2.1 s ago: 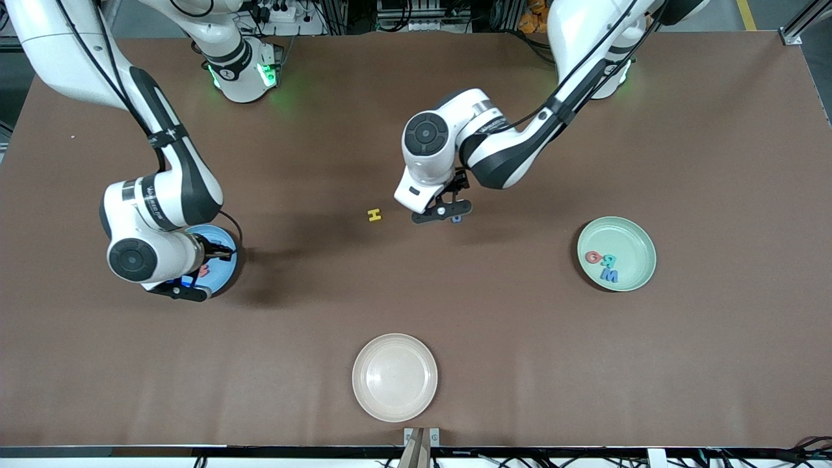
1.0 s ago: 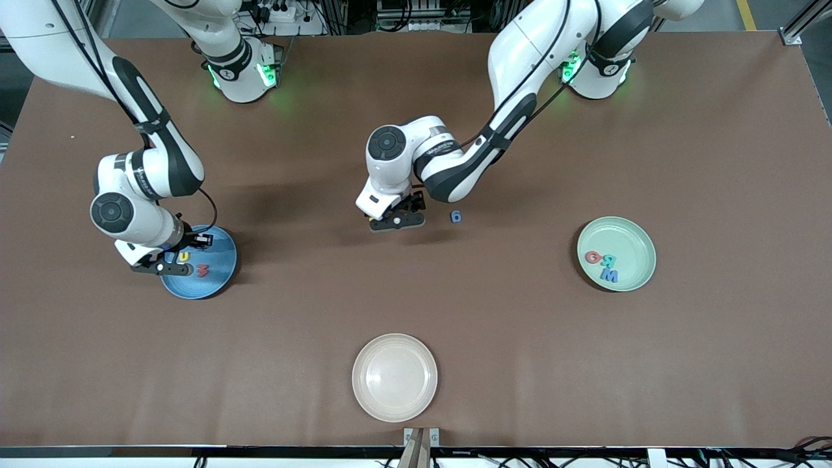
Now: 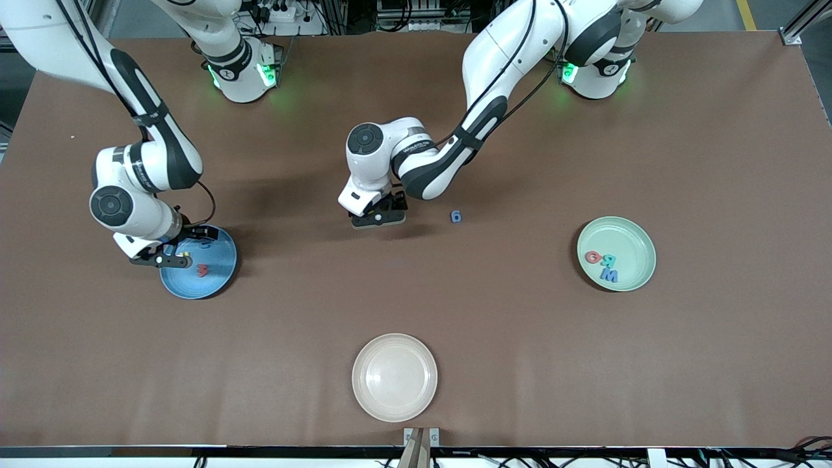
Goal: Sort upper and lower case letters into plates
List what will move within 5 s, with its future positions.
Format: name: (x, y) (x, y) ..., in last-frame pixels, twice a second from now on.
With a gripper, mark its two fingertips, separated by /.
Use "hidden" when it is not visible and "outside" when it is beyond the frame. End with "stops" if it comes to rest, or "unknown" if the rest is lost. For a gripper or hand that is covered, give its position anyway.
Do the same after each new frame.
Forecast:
robot's left gripper: (362, 218)/(394, 214) (363, 219)/(392, 215) (368, 219)/(380, 218) (383, 231)/(395, 227) (455, 237)/(470, 232) (600, 233)/(616, 231) (618, 252)/(631, 250) (615, 263)/(639, 258) (660, 247)/(706, 238) (674, 197)/(730, 188) (683, 151)/(739, 144)
robot's right gripper: (178, 234)/(210, 237) (174, 229)/(212, 229) (173, 229)/(211, 229) (179, 227)/(216, 228) (204, 224)/(241, 226) (286, 194)/(320, 206) (375, 168)/(405, 183) (417, 176)/(444, 193) (438, 190)/(465, 207) (439, 198)/(467, 214) (438, 207)/(465, 222)

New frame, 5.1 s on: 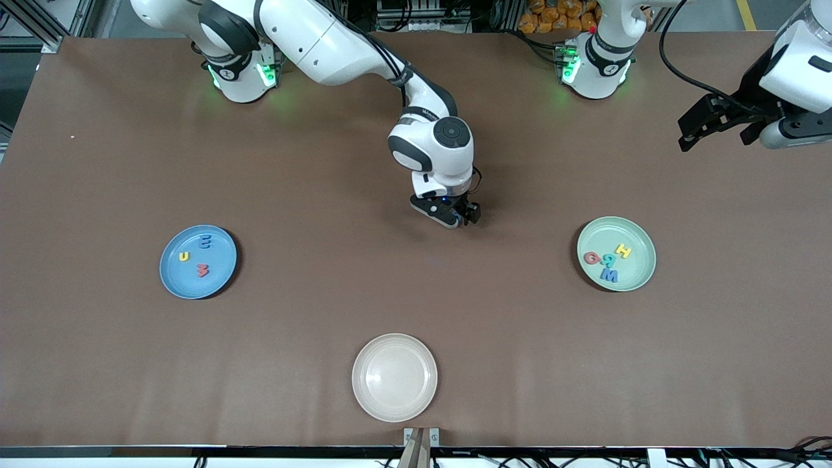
robot's right gripper: (438, 207)/(465, 222) (440, 210)/(463, 223) (442, 210)/(464, 222) (444, 210)/(462, 220) (449, 212)/(460, 218) (450, 212)/(460, 218) (438, 215)/(448, 221) (420, 219)/(430, 225) (397, 222)/(408, 228) (363, 230)/(374, 234) (303, 242)/(315, 245)

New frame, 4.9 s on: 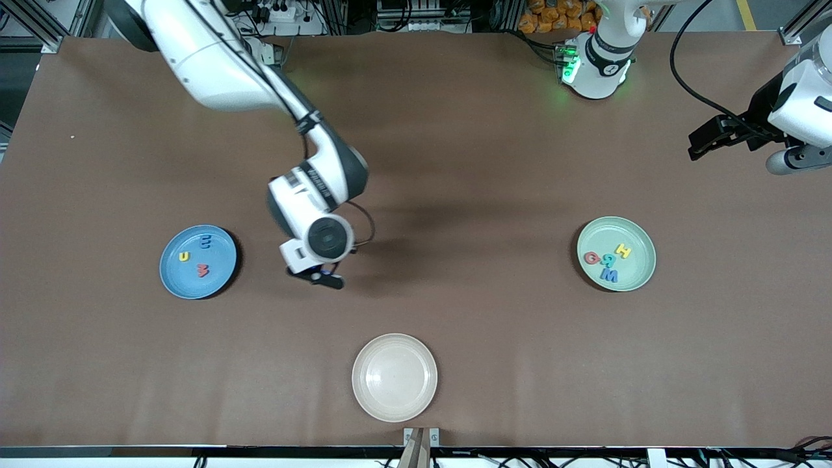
blue letter g: hidden hidden hidden (173, 255) (181, 243) (192, 240) stops
robot's right gripper: (318, 239)/(331, 242) (241, 252)/(254, 253) (182, 263)/(196, 262) (157, 258)/(171, 256) (163, 247)/(176, 245) (177, 249)/(189, 247) (176, 246)/(188, 244) (176, 245)/(191, 242) (163, 246)/(197, 240) (133, 247)/(171, 244) (93, 249)/(138, 246)

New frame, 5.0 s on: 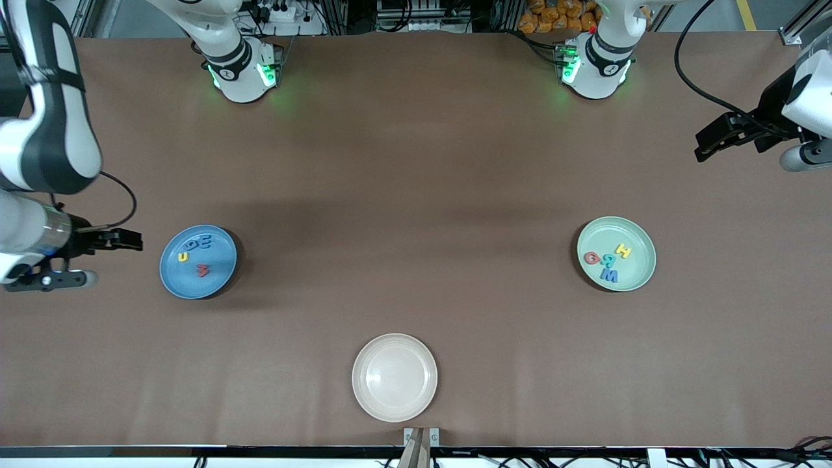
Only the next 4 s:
robot's right gripper: (95, 249)/(139, 246) (62, 235)/(114, 230) (59, 217)/(111, 212) (62, 202)/(117, 196) (67, 191)/(121, 186) (66, 189)/(120, 185) (66, 188)/(119, 183) (55, 184)/(106, 180) (47, 185)/(99, 181)

